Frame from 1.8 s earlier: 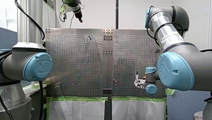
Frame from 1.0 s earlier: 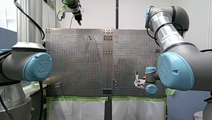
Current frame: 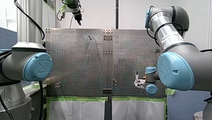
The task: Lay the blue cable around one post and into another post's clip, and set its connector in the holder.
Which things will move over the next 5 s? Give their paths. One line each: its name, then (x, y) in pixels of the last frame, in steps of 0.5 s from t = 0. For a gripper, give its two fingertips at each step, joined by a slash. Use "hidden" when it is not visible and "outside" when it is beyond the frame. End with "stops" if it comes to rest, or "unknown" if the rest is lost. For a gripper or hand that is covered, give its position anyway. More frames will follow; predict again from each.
left gripper: (80, 25)/(81, 25) (82, 25)/(83, 24) (86, 26)/(88, 25) (92, 39)/(93, 38) (99, 50)/(100, 49) (104, 64)/(105, 63) (101, 77)/(102, 76) (98, 87)/(100, 86) (97, 97)/(98, 96) (100, 97)/(101, 96) (107, 92)/(108, 89)
right gripper: (144, 85)/(144, 86) (144, 85)/(144, 86) (144, 85)/(144, 86) (144, 85)/(144, 87) (144, 86)/(144, 87) (143, 86)/(143, 87) (143, 86)/(143, 87) (141, 86)/(141, 88) (140, 86)/(140, 87) (139, 84)/(139, 85) (138, 80)/(138, 82)

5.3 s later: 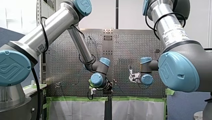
left gripper: (111, 90)/(112, 84) (116, 89)/(115, 80) (118, 90)/(116, 81) (118, 86)/(115, 79) (117, 84)/(115, 77) (116, 85)/(114, 79) (115, 85)/(113, 78) (114, 85)/(112, 78) (113, 85)/(110, 78) (110, 88)/(108, 80) (111, 87)/(109, 80)
right gripper: (138, 79)/(138, 80) (138, 78)/(138, 79) (136, 76)/(136, 77) (134, 76)/(134, 77) (134, 76)/(134, 77) (134, 75)/(134, 76) (134, 78)/(134, 80) (135, 82)/(135, 84) (136, 84)/(136, 86) (137, 83)/(137, 85) (138, 84)/(138, 85)

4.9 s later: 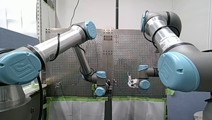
blue cable: (98, 71) (98, 71) (98, 71) (99, 71) (99, 70) (100, 70) (102, 70) stops
left gripper: (111, 88)/(109, 80) (110, 87)/(108, 80) (110, 86)/(108, 80) (111, 87)/(109, 82) (111, 86)/(109, 81) (111, 86)/(109, 82) (111, 85)/(110, 82) stops
right gripper: (137, 84)/(137, 85) (139, 84)/(139, 85) (139, 84)/(139, 85) (140, 84)/(140, 85) (142, 83)/(142, 85) (143, 83)/(143, 84) (145, 83)/(145, 84) (147, 83)/(147, 84) stops

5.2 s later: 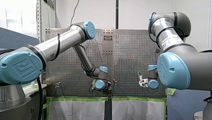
left gripper: (110, 84)/(109, 82) (110, 83)/(109, 79) (109, 83)/(109, 78) (109, 83)/(110, 77) (110, 83)/(112, 77) (112, 84)/(114, 77) (116, 84)/(117, 77) stops

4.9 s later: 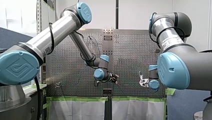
left gripper: (117, 84)/(119, 76) (116, 84)/(117, 77) (112, 78)/(113, 71) (103, 74)/(104, 67) (98, 66)/(98, 60) (93, 59)/(93, 53) (90, 49)/(89, 44) (88, 46)/(87, 41) (87, 49)/(86, 44) (89, 46)/(86, 42) (90, 48)/(87, 44)

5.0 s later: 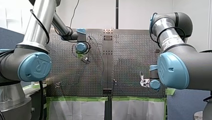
blue cable: (103, 70) (103, 70) (103, 70) (103, 70) (103, 68) (104, 67) (104, 66) (105, 64) (106, 63) stops
left gripper: (90, 48)/(87, 44) (88, 47)/(84, 44) (87, 47)/(83, 43) stops
right gripper: (149, 83)/(149, 84) (149, 83)/(149, 84) (149, 83)/(149, 84) (149, 83)/(149, 84) (149, 77)/(149, 78) (149, 70)/(149, 71) (149, 63)/(149, 64) (150, 56)/(150, 58) (151, 49)/(151, 51) (153, 48)/(153, 49) (155, 49)/(155, 51)

